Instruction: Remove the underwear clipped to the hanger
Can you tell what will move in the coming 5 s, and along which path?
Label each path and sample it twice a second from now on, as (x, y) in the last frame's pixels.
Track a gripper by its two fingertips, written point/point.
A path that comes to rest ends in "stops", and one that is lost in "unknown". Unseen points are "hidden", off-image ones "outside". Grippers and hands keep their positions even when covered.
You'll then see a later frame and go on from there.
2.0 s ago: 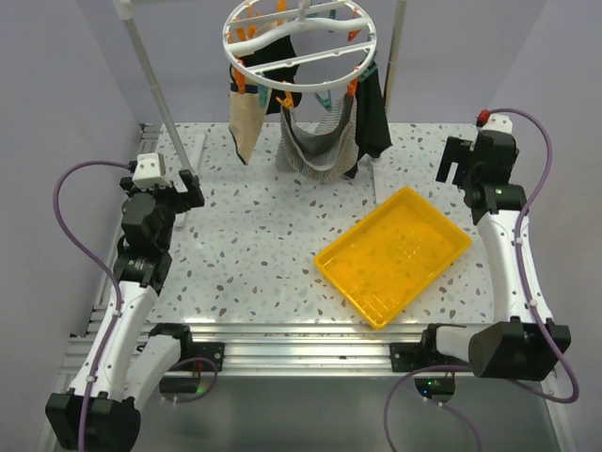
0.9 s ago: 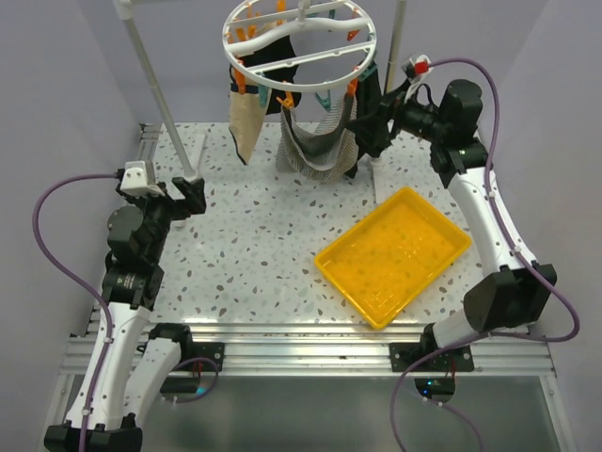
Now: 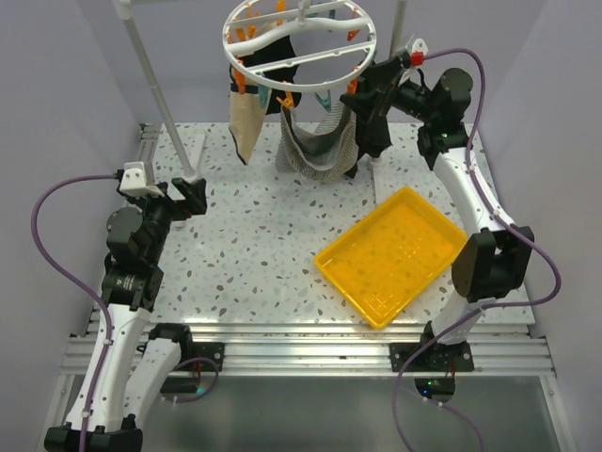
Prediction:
grey striped underwear: (318, 144) (319, 144) (266, 166) (276, 164) (274, 157) (265, 156) (272, 160) stops
black underwear with cream waistband: (273, 68) (274, 68) (285, 61) (290, 67) (291, 66) (294, 64) (293, 65) stops
plain black underwear: (369, 122) (370, 122) (362, 129) (363, 131) (363, 136) stops
robot's left gripper: (167, 182)/(203, 179) (168, 182)/(203, 179) (176, 178)/(208, 174) (207, 165)/(231, 160) (229, 124)/(253, 118) (247, 118)/(270, 110) (251, 112)/(273, 104) (257, 104)/(280, 96) (251, 95)/(273, 87) (253, 93)/(275, 85) (248, 92)/(270, 83)
robot's right gripper: (341, 97)/(358, 72) (342, 89)/(350, 76) (341, 91)/(351, 74) (341, 107)/(356, 87) (344, 120)/(359, 102) (344, 127)/(359, 113) (343, 131)/(357, 118) (341, 131)/(355, 118) stops

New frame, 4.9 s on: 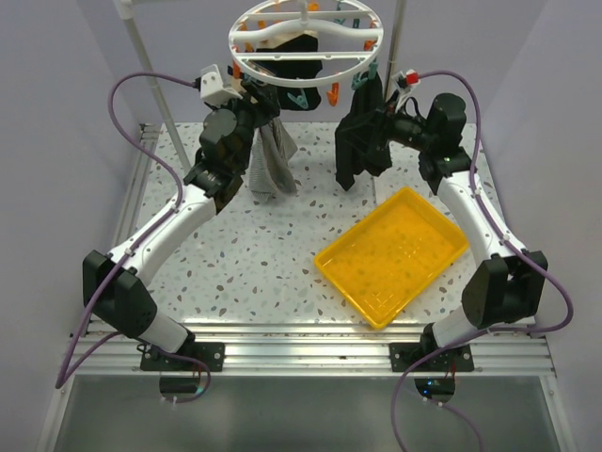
grey striped underwear: (272, 161) (271, 159) (275, 177) (280, 195) (280, 195) (280, 195) (280, 195) (279, 195) (279, 198) (321, 208) (375, 217)
beige underwear with navy trim: (245, 105) (244, 105) (241, 105) (238, 107) (244, 114) (251, 121) (252, 124) (250, 122) (246, 119) (243, 115) (241, 113)
black underwear with cream waistband: (291, 69) (295, 68) (298, 71) (290, 77) (269, 83) (259, 89) (259, 90) (264, 88) (273, 84) (280, 80) (282, 79)
plain black underwear: (363, 135) (362, 138) (358, 142) (357, 140) (359, 125) (357, 117) (356, 118) (359, 121) (360, 124) (359, 128) (358, 132)
robot's left gripper: (250, 92)/(273, 83) (250, 90)/(267, 83) (255, 84)/(261, 82) (242, 96)/(274, 88) (229, 116)/(265, 113) (208, 186)/(242, 182) (194, 219)/(226, 208) (191, 228)/(221, 216) (190, 228)/(221, 215) (187, 218)/(219, 208) (188, 207)/(223, 201)
robot's right gripper: (339, 133)/(353, 121) (338, 135)/(352, 122) (338, 139)/(352, 126) (339, 148)/(352, 130) (341, 179)/(347, 149) (309, 229)/(307, 197) (289, 231)/(290, 201) (283, 215)/(288, 195) (284, 210)/(284, 209) (326, 182)/(326, 181) (395, 192)/(396, 191)

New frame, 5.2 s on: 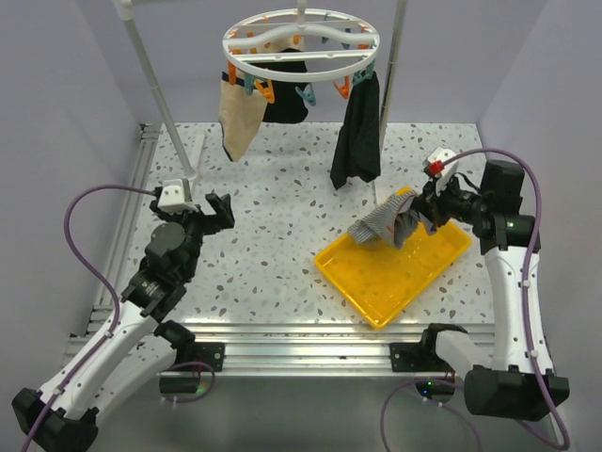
grey striped underwear: (390, 219) (397, 245) (392, 251) stops
beige underwear with navy trim: (241, 113) (241, 114) (243, 116) (245, 118) (245, 118) (245, 119) (240, 119) (245, 113) (247, 121) (243, 137) (245, 138)
black underwear with cream waistband: (282, 79) (281, 79) (277, 81) (275, 83) (275, 83) (275, 83) (274, 85) (275, 88) (276, 90) (269, 93) (264, 96)
plain black underwear: (357, 133) (358, 131) (358, 129) (359, 127) (359, 127) (360, 128) (358, 132) (355, 136) (357, 131) (356, 122) (356, 117)
robot's left gripper: (192, 198)/(228, 194) (197, 177)/(232, 177) (198, 131)/(229, 136) (201, 105)/(219, 111) (209, 72)/(226, 84) (215, 62)/(232, 72) (240, 57)/(254, 66) (247, 58)/(251, 61) (230, 64)/(251, 75) (209, 84)/(238, 98) (197, 149)/(229, 156)
robot's right gripper: (411, 202)/(412, 201) (415, 235)/(416, 234) (398, 254)/(416, 234) (388, 263)/(397, 238) (380, 266)/(385, 239) (376, 262)/(382, 236) (376, 260)/(382, 233) (375, 258)/(382, 232) (375, 260)/(381, 233) (375, 252)/(380, 223) (355, 244)/(356, 210)

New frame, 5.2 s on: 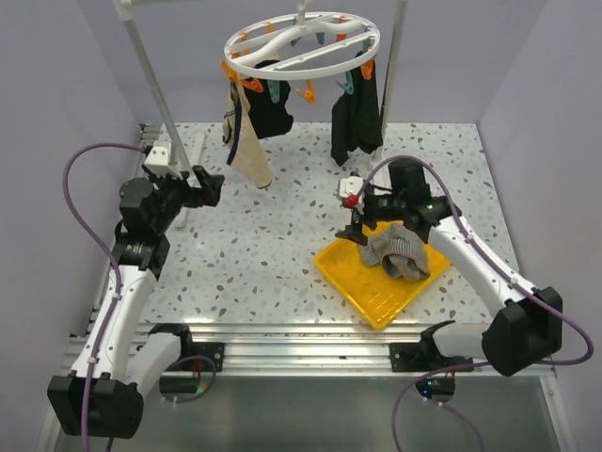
white round clip hanger: (302, 51) (302, 51) (303, 51) (302, 52) (307, 51) (315, 50) (306, 50) stops
beige underwear with navy trim: (245, 138) (245, 135) (245, 130) (243, 122) (253, 127) (275, 145) (289, 158) (296, 161) (298, 165) (295, 167) (294, 168)
black underwear with cream waistband: (262, 97) (266, 94) (270, 91) (275, 88) (283, 92) (287, 105) (238, 113) (260, 129) stops
plain black underwear: (356, 115) (358, 117) (359, 121) (358, 128) (359, 125) (365, 114) (347, 105) (317, 96) (340, 93) (330, 95) (329, 94)
robot's left gripper: (190, 173)/(222, 176) (168, 200)/(203, 198) (166, 206)/(201, 203) (168, 208)/(202, 204) (170, 210)/(204, 205) (187, 185)/(218, 188) (221, 148)/(240, 154) (252, 126)/(269, 135) (256, 112)/(279, 113) (253, 106)/(278, 102) (258, 100)/(279, 95)
robot's right gripper: (335, 234)/(339, 199) (284, 211)/(296, 179) (259, 180)/(275, 153) (238, 160)/(258, 138) (247, 156)/(248, 156) (280, 179)/(280, 179) (305, 185)/(305, 185) (312, 191)/(313, 191) (313, 194)/(313, 194) (310, 196)/(310, 196) (308, 197)/(309, 197)

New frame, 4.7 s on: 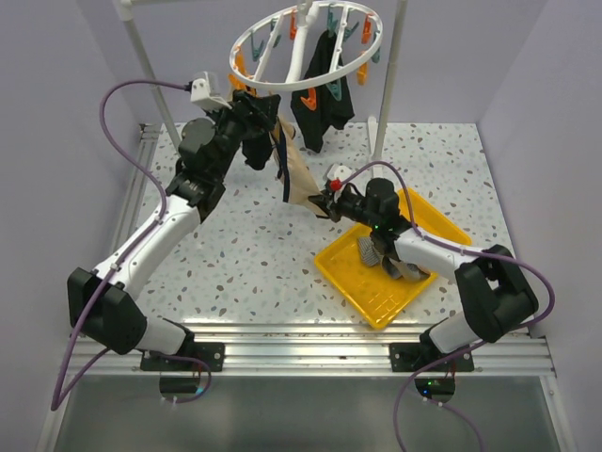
beige underwear with navy trim: (294, 168) (293, 168) (293, 168) (304, 205) (307, 217) (326, 215) (356, 226) (380, 251) (380, 261) stops
black underwear with cream waistband: (255, 129) (261, 124) (254, 126) (259, 126) (251, 126) (251, 120) stops
plain black underwear: (323, 96) (334, 92) (333, 98) (340, 103) (327, 102) (339, 104) (342, 107) (347, 110) (346, 109) (343, 110) (341, 108)
robot's left gripper: (253, 101)/(278, 96) (257, 96)/(280, 91) (260, 90)/(272, 88) (257, 87)/(275, 84) (244, 95)/(275, 91) (239, 119)/(273, 122) (220, 149)/(256, 153) (215, 178)/(249, 179) (202, 178)/(233, 173) (213, 161)/(243, 159) (229, 142)/(251, 143)
robot's right gripper: (309, 197)/(309, 196) (308, 197)/(308, 197) (307, 198)/(307, 198) (307, 198)/(307, 198) (310, 201)/(310, 201) (327, 202)/(328, 202) (368, 210)/(368, 210) (394, 237)/(395, 237) (392, 267)/(396, 258) (390, 251)/(404, 225) (365, 252)/(375, 222)

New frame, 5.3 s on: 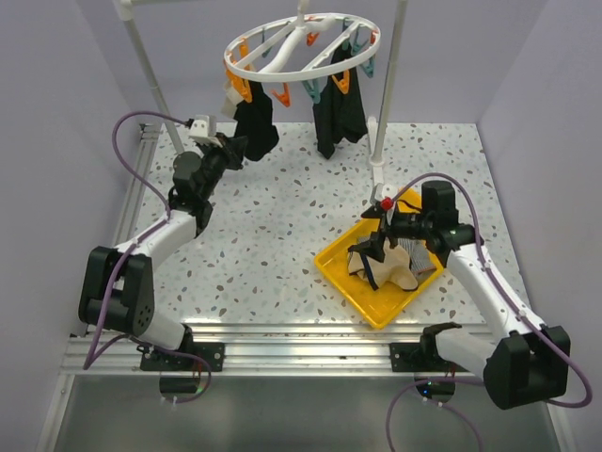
black underwear with cream waistband: (252, 119) (259, 123) (274, 130) (282, 123) (286, 121) (295, 123) (307, 126) (316, 130) (323, 133) (327, 138) (329, 141)
plain black underwear: (340, 106) (338, 109) (331, 105) (320, 97) (324, 97) (323, 96) (318, 92) (305, 87) (291, 88) (283, 92) (278, 94)
robot's left gripper: (244, 137)/(246, 137) (262, 141)/(262, 141) (295, 148)/(295, 148) (312, 136)/(312, 136) (319, 134)/(319, 134) (304, 131)/(316, 133) (281, 146)/(303, 153) (244, 129)/(267, 131) (246, 129)/(268, 131) (256, 128)/(272, 124) (262, 119)/(277, 111)
robot's right gripper: (352, 247)/(361, 216) (339, 222)/(351, 194) (318, 183)/(334, 156) (306, 176)/(327, 144) (313, 153)/(322, 142) (328, 139)/(328, 138) (352, 137)/(352, 137) (362, 139)/(362, 139) (382, 127)/(382, 127) (377, 131)/(377, 131) (369, 145)/(369, 145)

